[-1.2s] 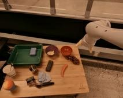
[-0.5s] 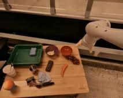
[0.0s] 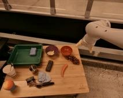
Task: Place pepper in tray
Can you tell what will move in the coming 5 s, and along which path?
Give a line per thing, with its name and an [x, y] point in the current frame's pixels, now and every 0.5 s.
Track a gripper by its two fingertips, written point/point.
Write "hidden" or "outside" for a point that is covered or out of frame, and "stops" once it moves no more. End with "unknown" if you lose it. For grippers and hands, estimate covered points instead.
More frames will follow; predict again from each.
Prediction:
robot's right gripper: [78, 47]/[91, 52] [78, 47]/[91, 52] [77, 48]/[90, 52] [70, 56]/[83, 58] [67, 58]/[81, 61] [65, 60]/[78, 61] [62, 63]/[75, 64] [58, 65]/[70, 65] [58, 67]/[69, 67] [58, 70]/[69, 69] [61, 69]/[65, 69]

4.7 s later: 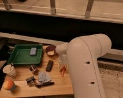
red chili pepper: [64, 70] [63, 68] [63, 61] [61, 58] [59, 57] [48, 54] [36, 50] [36, 50] [29, 51] [29, 54] [29, 52]
robot's right gripper: [59, 70]/[67, 69] [63, 68]/[64, 68] [63, 61]/[64, 61] [61, 58]/[62, 58] [61, 57]/[62, 57] [50, 54]/[50, 54] [38, 51]/[39, 51] [38, 51]/[39, 51] [30, 52]/[31, 51] [29, 54]/[32, 54] [26, 53]/[34, 52]

